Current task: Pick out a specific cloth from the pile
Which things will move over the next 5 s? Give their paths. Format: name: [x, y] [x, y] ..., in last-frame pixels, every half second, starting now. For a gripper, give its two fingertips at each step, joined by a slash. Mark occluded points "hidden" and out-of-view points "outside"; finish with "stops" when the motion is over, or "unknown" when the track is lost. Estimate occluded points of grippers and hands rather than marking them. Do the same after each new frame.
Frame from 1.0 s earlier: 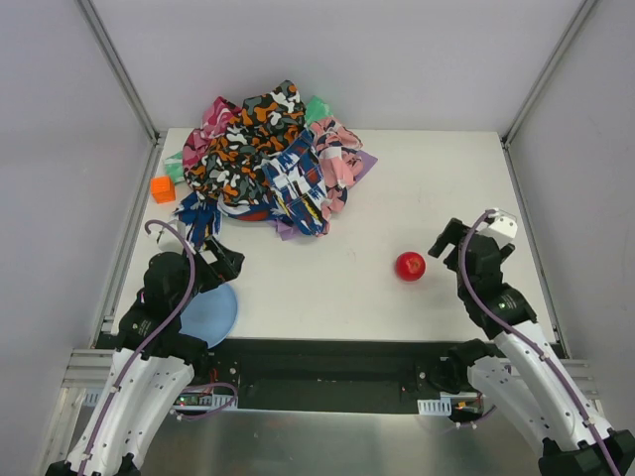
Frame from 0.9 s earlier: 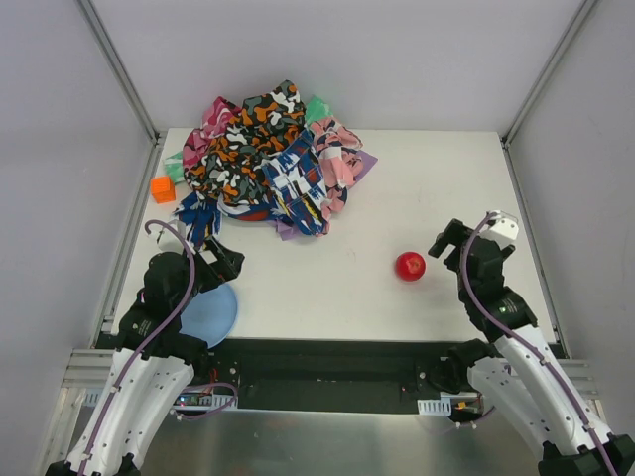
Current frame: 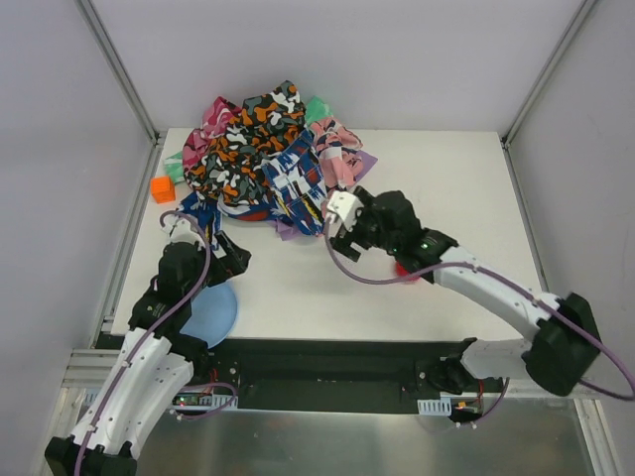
purple cloth: [310, 190] [310, 190] [309, 189] [308, 194] [308, 195] [310, 196] [312, 199] [299, 198] [270, 208] [263, 216] [280, 216]
orange camouflage cloth: [246, 147] [244, 144] [242, 136] [235, 121] [237, 118] [239, 116] [240, 116] [248, 113] [253, 113] [253, 117] [252, 121]
blue patterned cloth: [278, 192] [272, 188] [266, 182] [259, 155] [262, 146] [259, 148] [257, 151] [257, 161] [259, 169] stops
light pink patterned cloth: [335, 164] [335, 162] [331, 159] [315, 166] [323, 160] [322, 160] [321, 160] [328, 159] [333, 162] [335, 166] [337, 168]
magenta patterned cloth: [208, 133] [208, 133] [207, 130] [205, 134] [204, 139] [204, 141] [204, 142] [205, 145] [206, 149] [207, 153] [208, 156]
green cloth: [248, 139] [248, 139] [246, 137] [221, 164] [222, 173] [224, 178] [226, 181] [226, 184] stops
left gripper: [249, 255]/[220, 233] [249, 253]/[225, 228] [250, 252]/[229, 225] [267, 226]/[248, 205] [291, 204]/[273, 180] [306, 206]/[286, 189] [301, 219]/[292, 212] [270, 163]/[266, 160] [223, 99]/[218, 95] [229, 84]/[225, 80] [284, 101]/[280, 97]
right gripper: [355, 258]/[333, 242] [287, 229]/[287, 192] [265, 196]/[269, 166] [281, 149]/[288, 128] [294, 130]/[301, 114] [298, 128]/[305, 112] [299, 129]/[306, 113] [303, 131]/[310, 115] [306, 133]/[313, 117] [309, 135]/[316, 119] [314, 138]/[321, 122]

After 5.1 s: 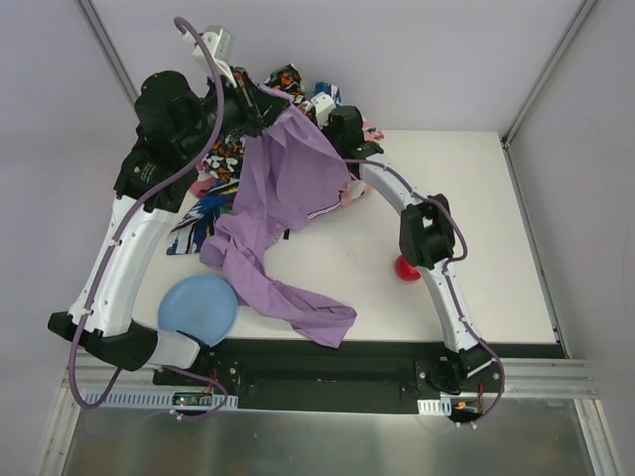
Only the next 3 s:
purple cloth: [282, 216] [295, 238] [326, 242] [344, 261] [321, 280] [325, 289] [326, 290]
blue patterned cloth: [260, 174] [267, 172] [275, 169] stops
left gripper: [291, 103]/[287, 99] [338, 160]/[334, 155] [399, 165]/[395, 159] [390, 183]/[386, 177] [299, 243]/[294, 240] [318, 279]/[318, 263] [334, 281]/[344, 244]
right gripper: [315, 139]/[321, 123] [342, 140]/[348, 123] [391, 141]/[393, 123] [425, 193]/[446, 196] [422, 215]/[443, 219] [420, 241]/[439, 247] [431, 257]/[447, 267]

